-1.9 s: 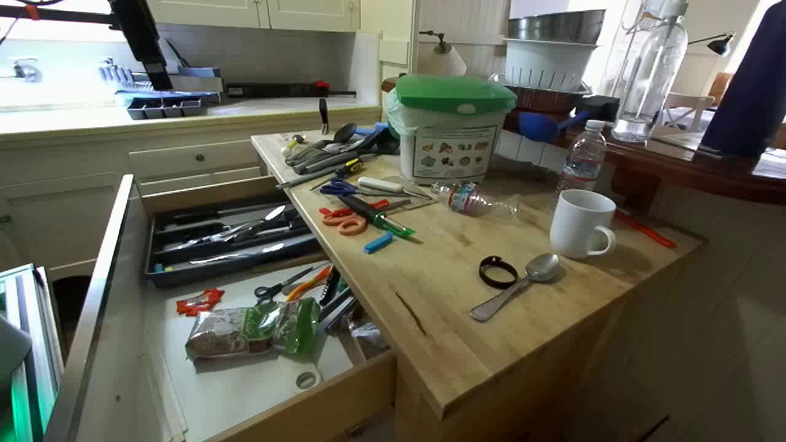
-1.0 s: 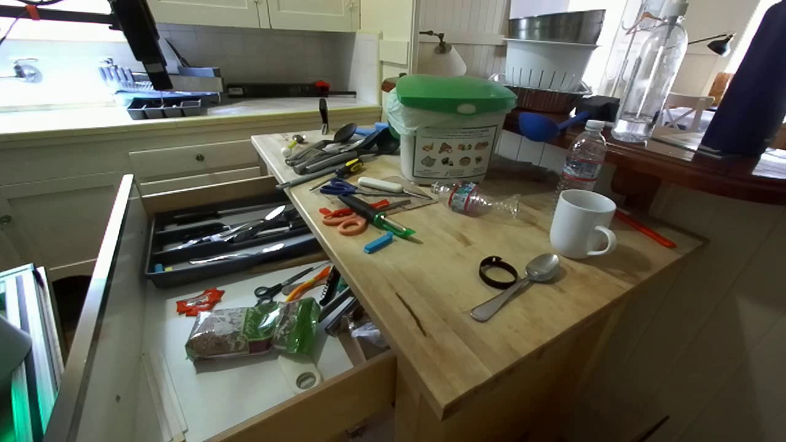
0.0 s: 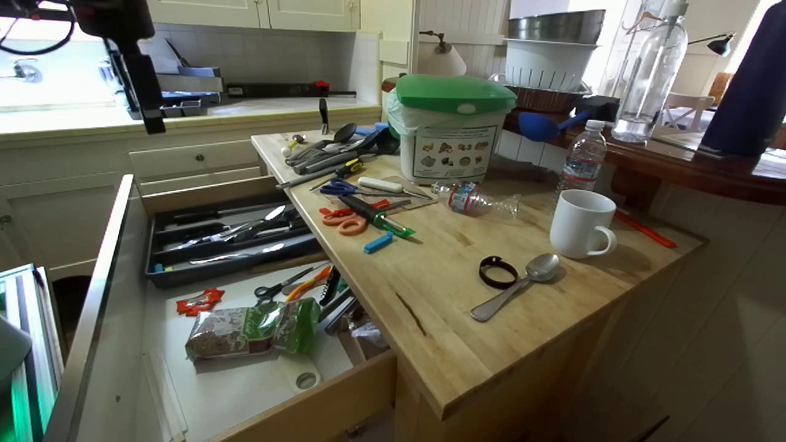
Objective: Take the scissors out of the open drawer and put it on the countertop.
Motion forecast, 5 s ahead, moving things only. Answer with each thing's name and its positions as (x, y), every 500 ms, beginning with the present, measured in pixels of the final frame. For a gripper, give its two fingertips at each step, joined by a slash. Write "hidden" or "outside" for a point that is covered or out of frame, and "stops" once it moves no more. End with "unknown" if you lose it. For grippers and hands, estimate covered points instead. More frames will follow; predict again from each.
gripper: (159, 134)/(143, 115) (207, 157)/(186, 147) (217, 165)/(196, 156) (256, 187)/(227, 175) (247, 232)/(218, 219) (261, 227)/(231, 217) (294, 229)/(267, 221) (290, 264)/(272, 248) (265, 291)/(255, 271) (269, 295)/(260, 273) (276, 306)/(258, 288)

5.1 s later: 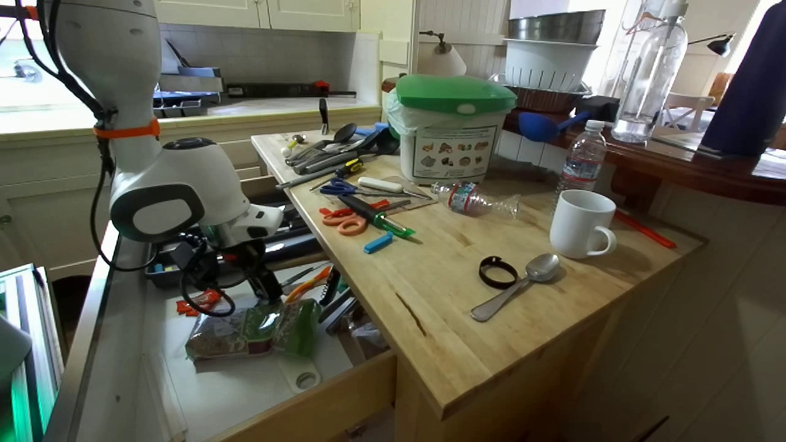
gripper: (279, 306)/(259, 289) (276, 299)/(253, 284) (280, 300)/(258, 284) (280, 298)/(268, 286) (275, 289)/(274, 287) (277, 285)/(271, 280) (284, 284)/(263, 274) (287, 296)/(263, 281) (280, 301)/(260, 283) stops

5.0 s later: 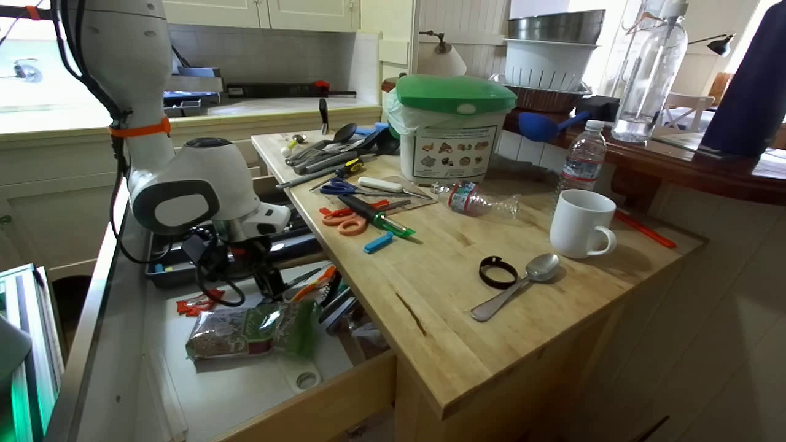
black-handled scissors: (289, 286) (281, 292) (279, 292) (279, 292) (279, 292) (279, 292) (279, 292) (279, 292) (279, 292) (276, 290) (259, 277)
gripper: (279, 301)/(265, 288) (278, 294)/(265, 284) (254, 277)/(254, 277) (277, 276)/(274, 273) (273, 293)/(271, 277) (274, 297)/(275, 274) (279, 297)/(280, 274) (277, 297)/(278, 275) (278, 295)/(279, 280) (281, 296)/(281, 287) (268, 284)/(266, 276)

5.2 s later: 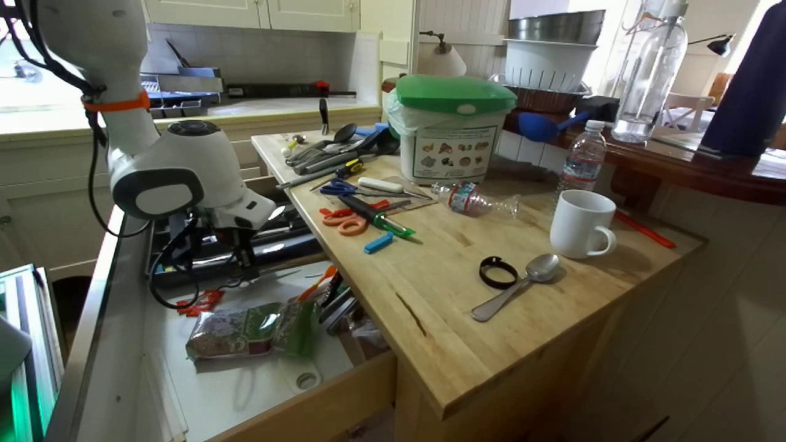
black-handled scissors: (253, 273) (236, 257) (219, 241) (183, 199) (225, 133) (308, 117) (384, 145) (419, 200) (434, 242) (434, 252) (434, 252)
gripper: (256, 278)/(253, 271) (272, 270)/(269, 263) (222, 250)/(217, 245) (192, 210)/(183, 210) (234, 122)/(226, 126) (322, 110)/(313, 111) (384, 150)/(378, 146) (423, 206)/(418, 197) (438, 254)/(434, 244) (440, 262)/(429, 239) (408, 241)/(390, 220)

